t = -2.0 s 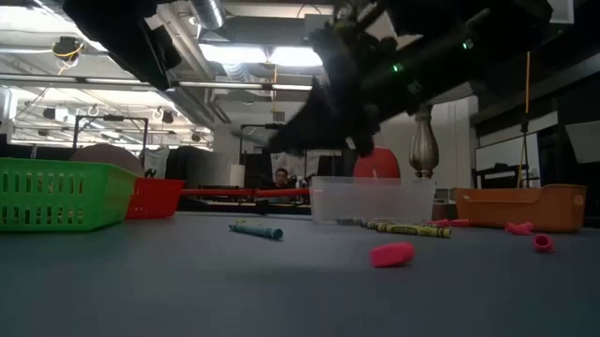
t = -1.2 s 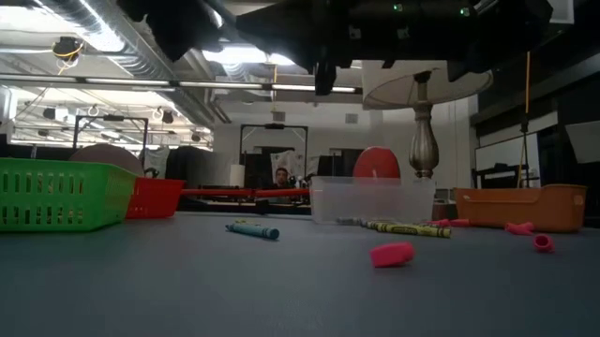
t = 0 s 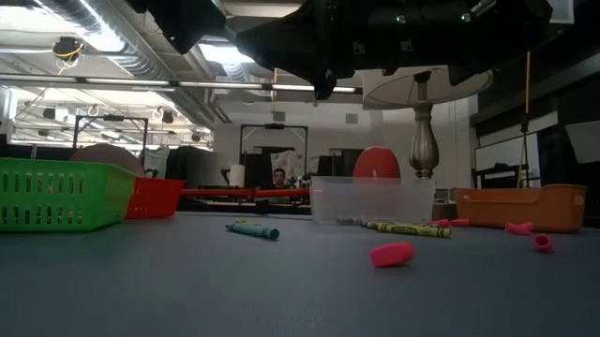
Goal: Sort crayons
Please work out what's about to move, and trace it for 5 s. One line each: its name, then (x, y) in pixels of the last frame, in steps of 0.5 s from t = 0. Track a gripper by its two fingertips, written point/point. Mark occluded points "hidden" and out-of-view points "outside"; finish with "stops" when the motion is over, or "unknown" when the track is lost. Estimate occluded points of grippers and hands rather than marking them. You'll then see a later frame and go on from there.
dark teal crayon: (227, 35) (228, 37) (228, 38) (204, 55) (186, 62) hidden hidden hidden hidden hidden hidden
robot's left gripper: (227, 32)/(223, 24) (225, 35)/(225, 33) (225, 35)/(224, 34) (219, 38)/(218, 37) (140, 62)/(139, 60) outside outside outside outside outside outside
robot's right gripper: (241, 43)/(242, 46) (241, 44)/(242, 47) (241, 45)/(242, 50) (243, 66)/(246, 77) (258, 120)/(261, 129) (261, 127)/(264, 135) (262, 128)/(265, 136) (263, 147)/(267, 155) (264, 149)/(270, 159) (251, 179)/(261, 186) (248, 212)/(259, 214)

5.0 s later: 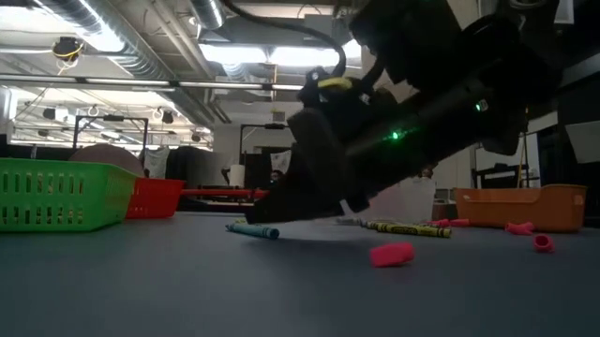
blue crayon: (253, 230) (257, 230) (239, 231) (231, 231) (237, 231) (213, 186) (187, 121) (166, 25) (163, 8) (162, 7) hidden
robot's left gripper: outside outside outside outside outside (0, 60)/outside (16, 57)/outside (48, 49)/(36, 29) (120, 33)/(118, 23) (147, 9)/outside (162, 10)/(158, 1)
robot's right gripper: (248, 212)/(259, 214) (264, 234)/(275, 234) (244, 224)/(257, 226) (252, 237)/(265, 237) (259, 238)/(262, 238) (250, 230)/(253, 231) (186, 115)/(189, 118) (174, 20)/(177, 25) (175, 12)/(177, 17) (174, 11)/(176, 16) (171, 6)/(173, 11)

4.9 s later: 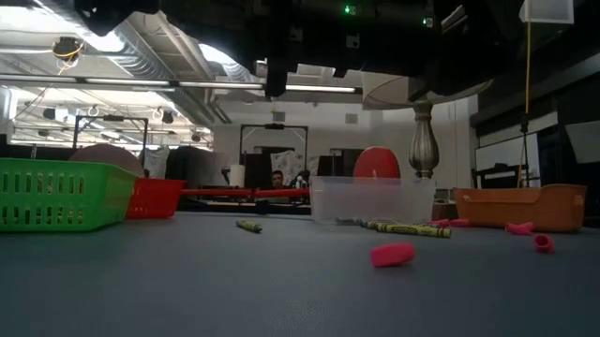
robot's left gripper: (158, 10)/(155, 0) (162, 9)/outside (161, 5)/(160, 4) (158, 5)/(158, 4) (154, 6)/(154, 4) outside outside outside outside outside outside
robot's right gripper: (172, 7)/(174, 12) (170, 6)/(172, 11) (170, 6)/(172, 11) (170, 7)/(172, 12) (164, 14)/(174, 35) (171, 111)/(182, 122) (196, 147)/(210, 152) (224, 181)/(239, 186) (239, 203)/(254, 205) (245, 213)/(260, 215) (239, 227)/(254, 229)

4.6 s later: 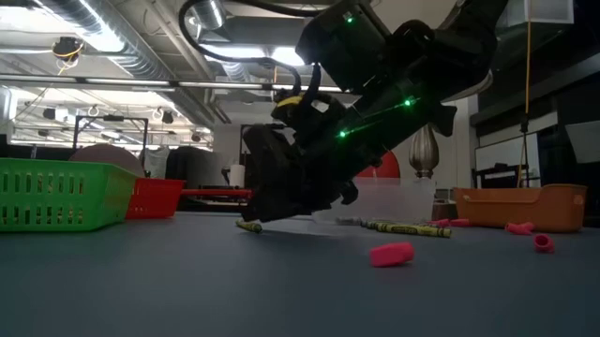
yellow-green crayon: (248, 227) (242, 226) (236, 226) (228, 223) (219, 220) (210, 216) (181, 180) (138, 122) (109, 87) (101, 84) (91, 78)
robot's left gripper: outside outside (33, 25)/(19, 3) (104, 51)/(96, 38) (147, 69)/(143, 63) (132, 76)/(126, 68) (83, 79)/(69, 67) (84, 78)/(70, 66) (70, 77)/(54, 63) (61, 76)/(44, 62) (62, 76)/(44, 62)
robot's right gripper: (246, 214)/(261, 216) (238, 229)/(253, 231) (233, 239)/(248, 241) (236, 246)/(246, 246) (242, 246)/(244, 246) (228, 228)/(231, 229) (177, 153)/(180, 155) (135, 85)/(138, 87) (138, 93)/(141, 95) (127, 85)/(130, 88) (121, 79)/(133, 91)

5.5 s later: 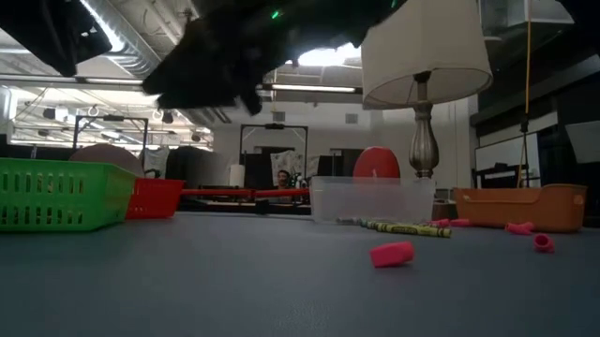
yellow crayon: (412, 229) (412, 229) (412, 229) (412, 229) (412, 229) (412, 229) (408, 230) (354, 191) (305, 142) (289, 113) (289, 113)
robot's left gripper: (69, 77)/(52, 63) (151, 45)/(142, 32) (234, 43)/(232, 33) (263, 125)/(263, 121) (268, 162)/(267, 159) (254, 156)/(249, 151) (239, 152)/(231, 145) (242, 152)/(235, 146) (256, 149)/(252, 145) (283, 122)/(280, 118) (285, 116)/(283, 113)
robot's right gripper: (146, 87)/(161, 101) (262, 96)/(268, 106) (367, 141)/(366, 141) (422, 213)/(422, 211) (422, 237)/(424, 233) (429, 241)/(430, 239) (422, 239)/(422, 238) (385, 221)/(386, 222) (311, 145)/(311, 147) (304, 124)/(304, 126) (304, 124)/(304, 126)

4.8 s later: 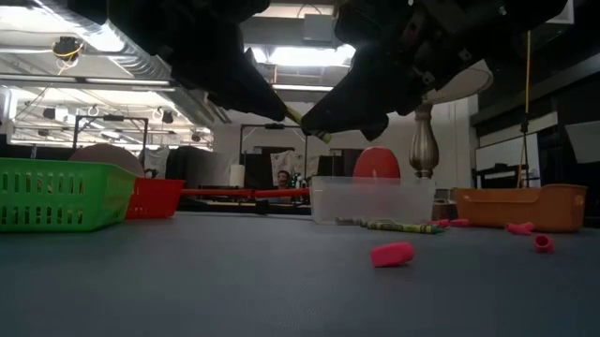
yellow crayon: (289, 113) (290, 112) (242, 110) (164, 119) (66, 136) hidden hidden hidden hidden hidden hidden
robot's left gripper: (285, 118)/(282, 113) (284, 115)/(284, 115) (268, 119)/(267, 118) (129, 103)/(128, 102) (57, 124)/(56, 123) (80, 129)/(73, 125) (94, 125)/(88, 118) (94, 124)/(88, 119) (98, 123)/(92, 117) (119, 116)/(115, 109) (182, 63)/(177, 51)
robot's right gripper: (304, 124)/(304, 126) (305, 124)/(305, 126) (305, 118)/(304, 130) (313, 131)/(311, 143) (318, 147)/(318, 156) (349, 191)/(350, 190) (383, 214)/(388, 209) (412, 230)/(417, 225) (417, 243)/(421, 237) (422, 248)/(424, 245) (418, 245)/(418, 245)

